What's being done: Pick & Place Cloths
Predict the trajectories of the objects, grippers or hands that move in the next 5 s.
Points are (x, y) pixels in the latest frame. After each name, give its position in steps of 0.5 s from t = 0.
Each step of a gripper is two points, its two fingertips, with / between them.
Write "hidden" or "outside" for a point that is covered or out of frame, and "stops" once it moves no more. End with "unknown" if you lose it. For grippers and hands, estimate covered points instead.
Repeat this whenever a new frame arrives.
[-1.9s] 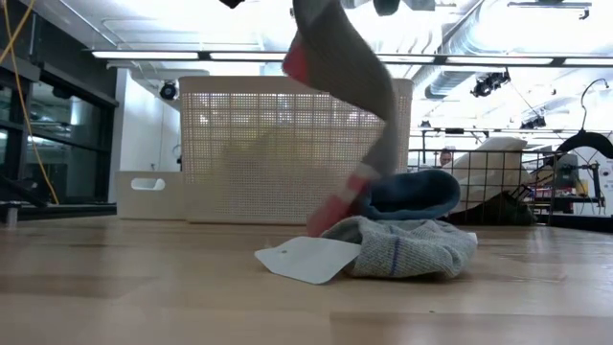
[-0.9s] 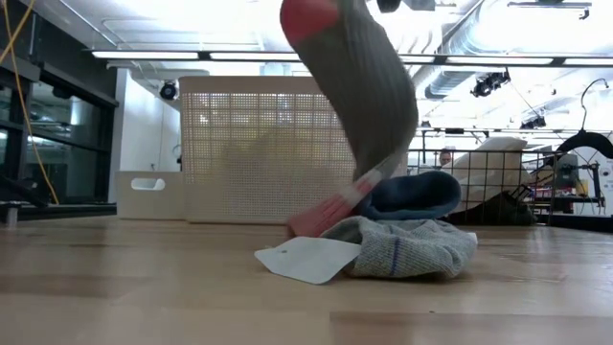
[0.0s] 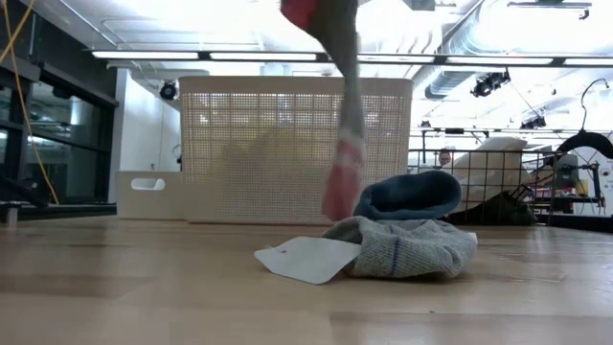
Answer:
grey and pink sock: (337, 81) (337, 77) (337, 72) (343, 70) (337, 75) (315, 66) (271, 32) (218, 14) (178, 17) (163, 23) (151, 37)

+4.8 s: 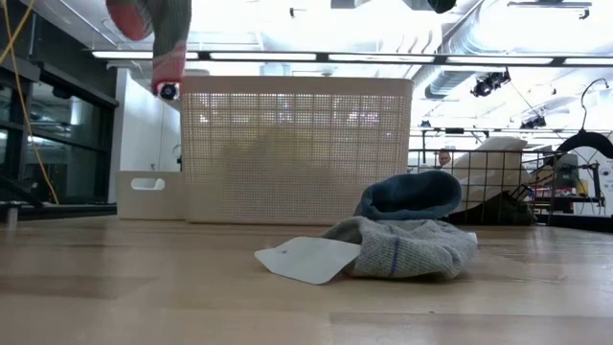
grey and pink sock: (155, 28) (144, 52) (137, 94) (166, 113) (170, 137) (170, 154) (172, 162) (174, 171) (170, 171) stops
robot's left gripper: outside (158, 16)/(158, 16) (148, 52)/(148, 52) (179, 82)/(179, 82) (190, 101)/(190, 101) (186, 124)/(186, 124) (183, 133)/(183, 133) (182, 133)/(181, 132) (178, 121)/(178, 121) (177, 94)/(180, 93) (168, 85)/(169, 80)

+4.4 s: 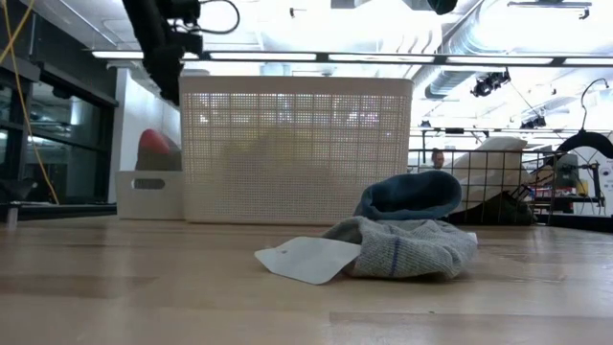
grey and pink sock: (167, 171) (167, 171) (167, 171) (173, 172) (182, 173) (190, 182) hidden hidden hidden hidden hidden
robot's left gripper: (177, 100)/(179, 100) (172, 84)/(174, 79) (142, 119)/(142, 118) (138, 147)/(138, 147) (175, 143)/(175, 143) (166, 167)/(166, 167) (159, 166)/(159, 166) (155, 126)/(155, 126) (160, 77)/(160, 77) (173, 43)/(173, 43) outside
robot's right gripper: outside outside outside outside outside outside outside outside outside (415, 46)/(403, 60) (430, 153)/(417, 147)

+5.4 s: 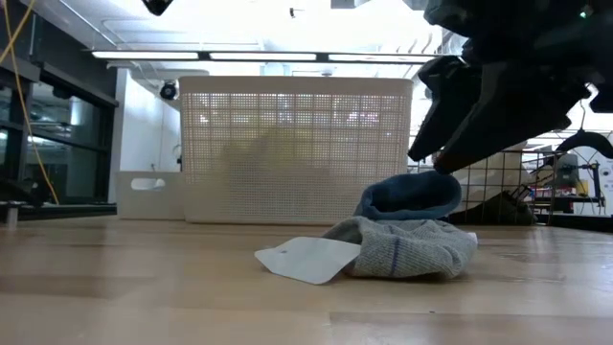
blue sock with tag: (406, 204) (405, 206) (395, 200) (375, 176) (347, 130) (326, 100) (301, 71) (292, 53) (285, 55) (279, 48) (279, 48)
robot's left gripper: outside outside outside outside outside outside (224, 3)/outside (264, 5)/outside outside (280, 7)/outside (300, 12)/outside
robot's right gripper: (434, 169)/(412, 159) (419, 212)/(398, 191) (395, 193)/(392, 189) (368, 138)/(368, 138) (350, 60)/(350, 60) (331, 9)/(331, 9) outside outside outside outside outside

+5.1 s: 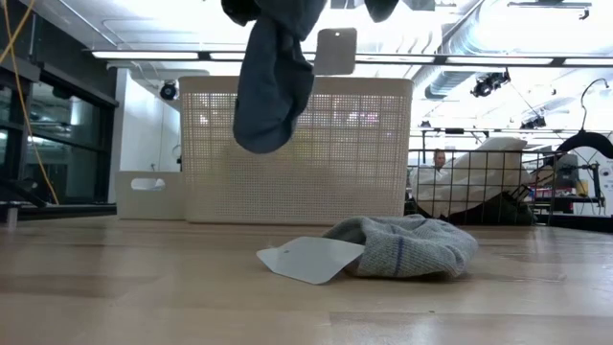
blue sock with tag: (279, 48) (280, 50) (282, 52) (268, 50) (237, 42) (187, 26) (176, 22) (160, 20) (151, 37) (153, 83) (162, 122)
robot's left gripper: (300, 10)/outside outside outside (284, 18)/(284, 17) (248, 2)/(248, 2) outside outside outside (149, 11)/(149, 11) (146, 56)/(146, 56) (166, 104)/(166, 104)
robot's right gripper: outside outside outside outside outside outside outside/(352, 12) outside/(355, 13) outside/(355, 16) stops

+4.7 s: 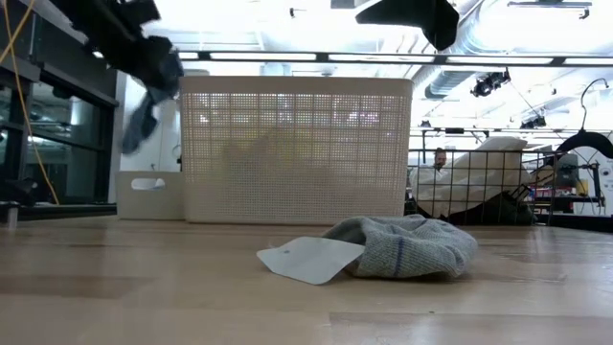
blue sock with tag: (153, 101) (168, 137) (167, 174) (168, 189) (169, 192) stops
light grey sock with tag: (398, 247) (398, 247) (398, 247) (398, 247) (398, 247) (398, 247) (398, 247) (398, 247) (398, 247) (381, 247) (343, 244)
robot's left gripper: (160, 79)/(160, 79) (170, 121)/(170, 121) (172, 161)/(173, 161) (170, 181)/(171, 181) (166, 176)/(178, 176) (161, 139)/(176, 135) (176, 62)/(178, 43) (186, 37)/(183, 11) (201, 19)/outside (193, 44)/(180, 9) (198, 101)/(191, 74)
robot's right gripper: outside/(356, 18) outside/(357, 21) outside/(358, 23) outside/(359, 24) outside/(358, 22) outside/(360, 26) outside/(387, 11) (413, 86)/(391, 108) (436, 186)/(425, 185) (417, 233)/(410, 224) (396, 245)/(395, 243)

